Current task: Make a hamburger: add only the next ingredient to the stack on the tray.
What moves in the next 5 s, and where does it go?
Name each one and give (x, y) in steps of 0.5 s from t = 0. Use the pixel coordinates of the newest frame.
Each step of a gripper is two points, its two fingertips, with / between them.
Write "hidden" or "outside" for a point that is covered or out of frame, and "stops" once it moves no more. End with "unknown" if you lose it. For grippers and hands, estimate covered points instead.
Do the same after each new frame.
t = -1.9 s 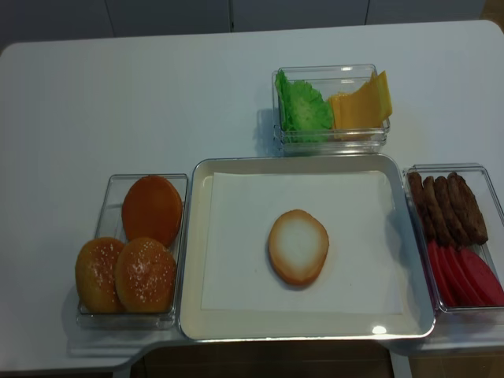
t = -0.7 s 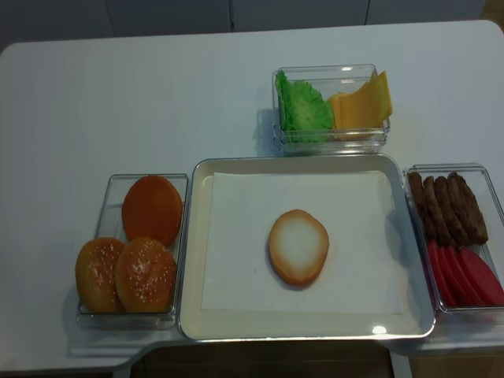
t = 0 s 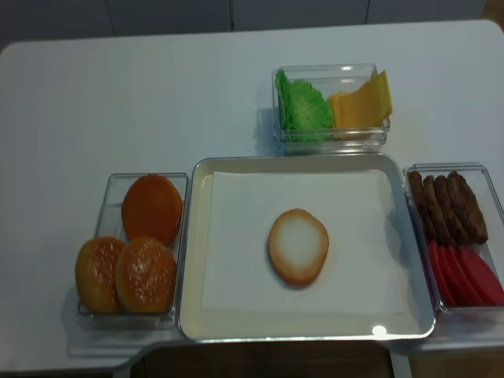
green lettuce leaf: (290, 109) (290, 109) (290, 109) (290, 109) (290, 109) (290, 109) (290, 109) (290, 109) (290, 109) (290, 108) (291, 97)
black robot gripper: outside outside outside (329, 56)/(341, 56) (299, 58)/(312, 59) (278, 79)/(291, 80) (284, 83)/(295, 84) (286, 85)/(295, 86) (286, 87)/(292, 87) (286, 87)/(290, 87) (286, 74)/(290, 74)

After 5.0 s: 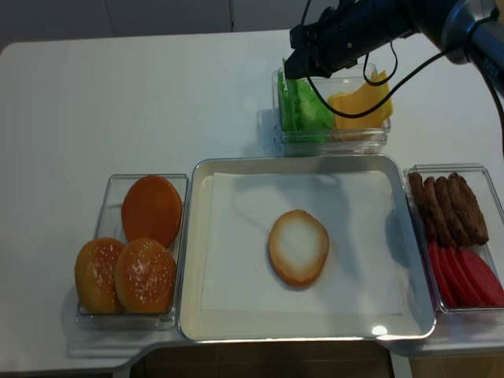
green lettuce leaf: (291, 97) (290, 80) (291, 48) (318, 48) (340, 118) (354, 182) (355, 199) (340, 206) (329, 212) (325, 215) (322, 217)
black robot gripper: (286, 74)/(290, 74) (285, 54)/(289, 54) (291, 17)/(295, 17) (318, 13)/(322, 13) (342, 80)/(346, 80) (354, 148)/(358, 149) (354, 170)/(358, 170) (341, 176)/(345, 177) (331, 182)/(335, 183) (323, 186)/(327, 187) (319, 186)/(323, 187)

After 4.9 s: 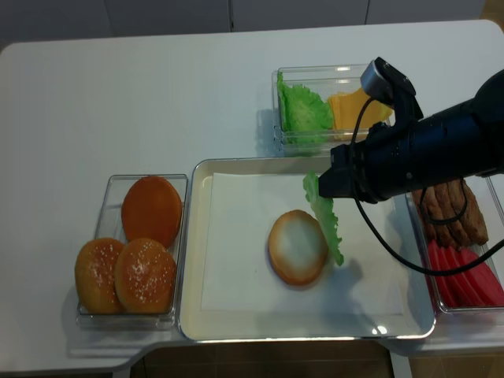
green lettuce leaf: (323, 217) (319, 214) (318, 219) (310, 231) (301, 244) stops
black robot gripper: (320, 187)/(324, 188) (316, 184)/(320, 185) (315, 190)/(319, 190) (310, 192)/(321, 195) (313, 191)/(334, 196) (355, 196)/(377, 197) (420, 207)/(442, 208) (486, 250)/(502, 260) outside outside outside

